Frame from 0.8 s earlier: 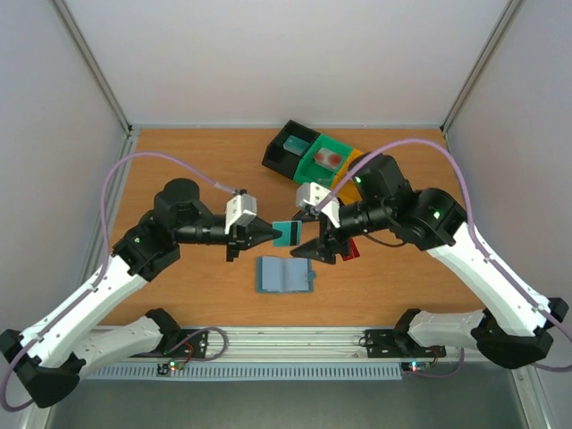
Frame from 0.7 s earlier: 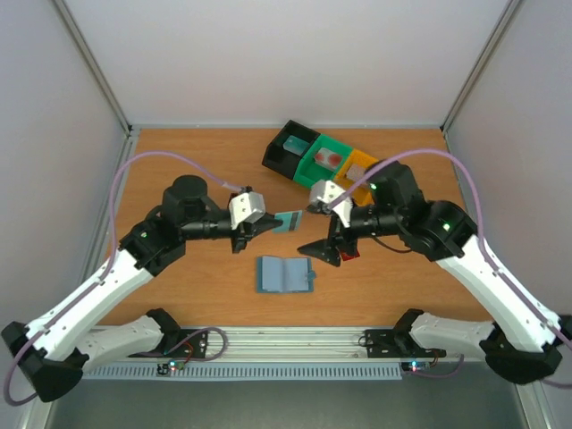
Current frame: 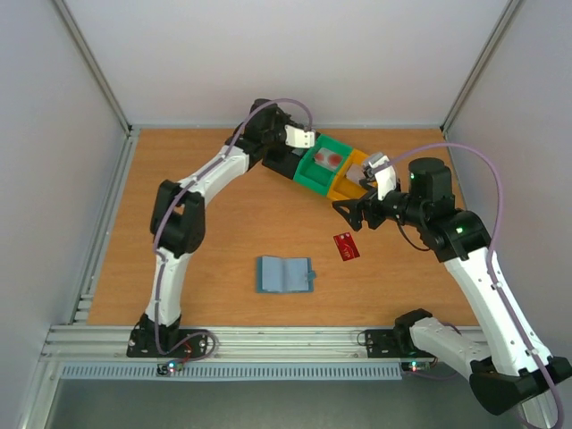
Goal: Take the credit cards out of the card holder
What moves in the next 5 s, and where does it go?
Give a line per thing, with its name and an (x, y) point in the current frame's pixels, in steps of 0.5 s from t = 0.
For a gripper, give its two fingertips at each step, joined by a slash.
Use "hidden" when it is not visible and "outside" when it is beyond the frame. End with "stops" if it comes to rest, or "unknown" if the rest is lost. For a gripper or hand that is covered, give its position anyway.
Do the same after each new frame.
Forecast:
blue card holder: (285, 274) (285, 274) (285, 274) (285, 274) (285, 274) (285, 274) (285, 274) (285, 274) (285, 274) (286, 258) (286, 243)
robot's left gripper: (301, 123)/(301, 123) (296, 129)/(296, 129) (295, 133)/(295, 133) (296, 136)/(296, 136) (297, 131)/(296, 149) (298, 123)/(299, 145) (289, 104)/(297, 129) (233, 227)/(259, 236) (246, 277)/(270, 273) (273, 274)/(274, 274) (275, 248)/(275, 248)
robot's right gripper: (336, 210)/(357, 177) (335, 211)/(355, 180) (336, 212)/(357, 181) (337, 214)/(357, 182) (336, 216)/(355, 184) (337, 217)/(356, 184) (349, 203)/(378, 177) (316, 251)/(330, 244) (300, 273)/(314, 269) (295, 272)/(304, 269) (311, 239)/(320, 231)

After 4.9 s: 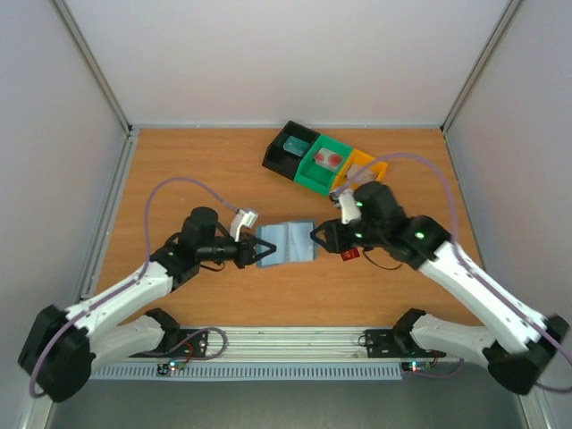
blue card holder: (286, 243) (290, 241) (293, 243) (290, 244) (288, 247) (281, 262) (275, 275) (272, 280) stops
robot's left gripper: (275, 247)/(275, 247) (279, 238)/(279, 239) (282, 251)/(282, 252) (285, 248)/(285, 248) (285, 244)/(285, 244) (284, 240)/(284, 240) (264, 278)/(265, 278) (226, 251)/(251, 246) (165, 204)/(200, 205) (166, 212)/(198, 212) (179, 198)/(210, 203)
robot's right gripper: (312, 239)/(321, 230) (324, 242)/(335, 226) (319, 251)/(332, 224) (288, 260)/(295, 227) (304, 267)/(309, 226) (329, 247)/(349, 207) (320, 245)/(343, 212) (356, 214)/(391, 197) (391, 206)/(427, 205) (378, 204)/(410, 198) (372, 208)/(403, 199)

